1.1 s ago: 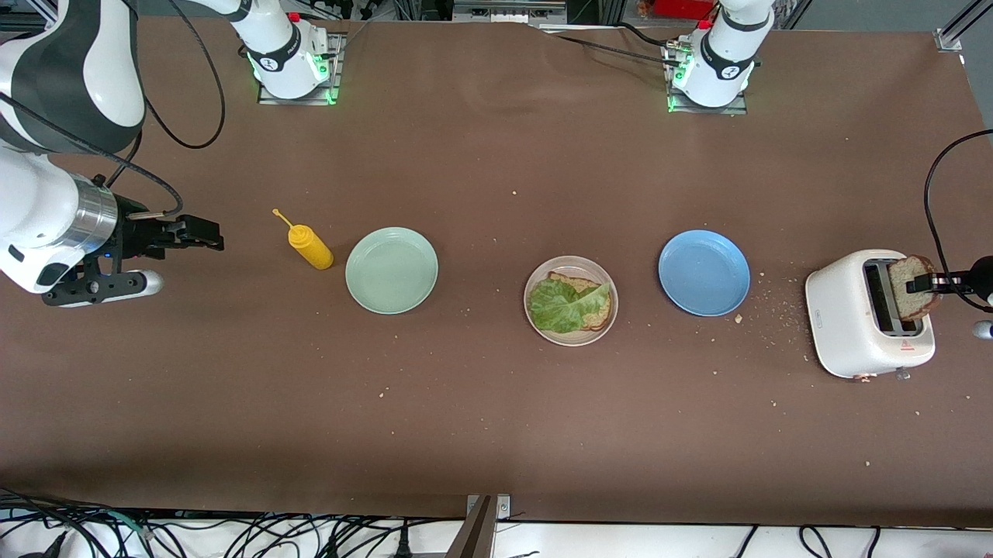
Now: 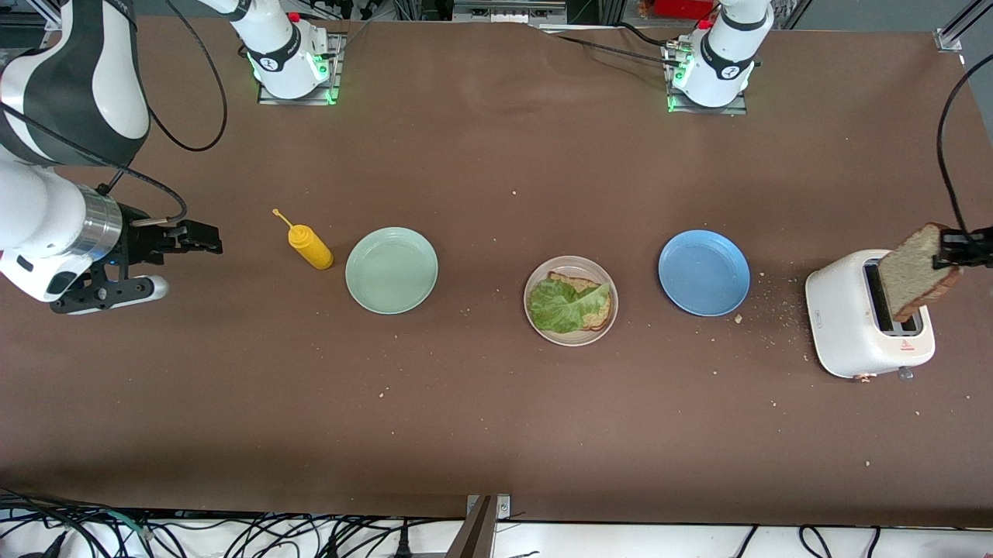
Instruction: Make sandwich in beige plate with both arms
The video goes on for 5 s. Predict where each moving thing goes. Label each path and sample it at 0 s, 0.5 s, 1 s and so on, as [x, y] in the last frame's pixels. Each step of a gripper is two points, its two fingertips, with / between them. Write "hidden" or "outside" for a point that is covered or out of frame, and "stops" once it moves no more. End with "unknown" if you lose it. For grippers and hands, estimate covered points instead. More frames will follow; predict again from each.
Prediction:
slice of toasted bread: [919, 271] [782, 268] [649, 262] [598, 292] [580, 296] [576, 297] [579, 303] stops
robot's left gripper: [933, 263]/[939, 263] [780, 259]/[785, 261] [667, 261]/[670, 261] [618, 295]/[620, 296] [595, 298]/[596, 299] [588, 297]/[594, 303] [597, 298]/[613, 317] [606, 297]/[625, 319] [632, 282]/[658, 307] [691, 246]/[733, 270] [737, 236]/[793, 253]

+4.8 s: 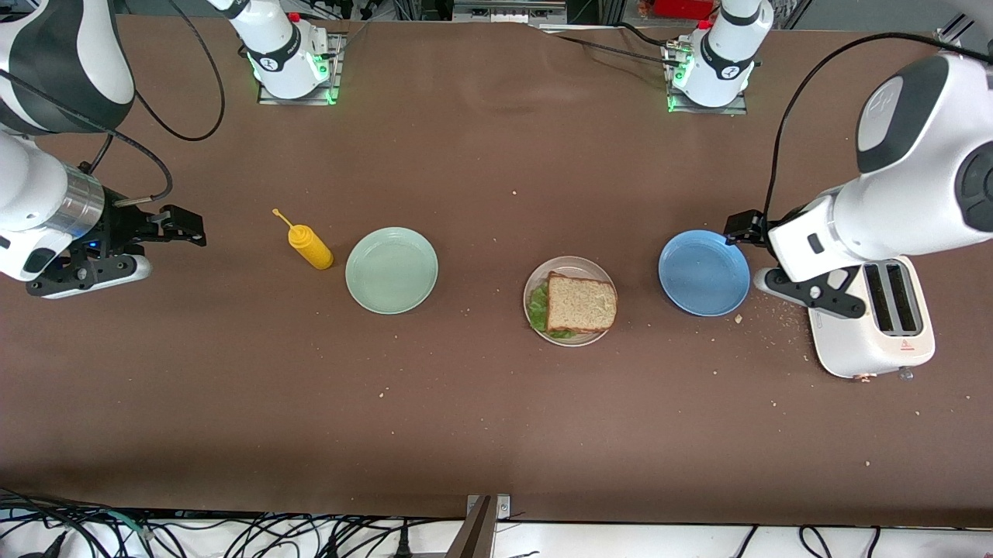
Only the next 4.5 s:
robot's left gripper: [732, 238]/[786, 258] [756, 228]/[817, 242] [810, 198]/[876, 205] [798, 183]/[864, 191] stops

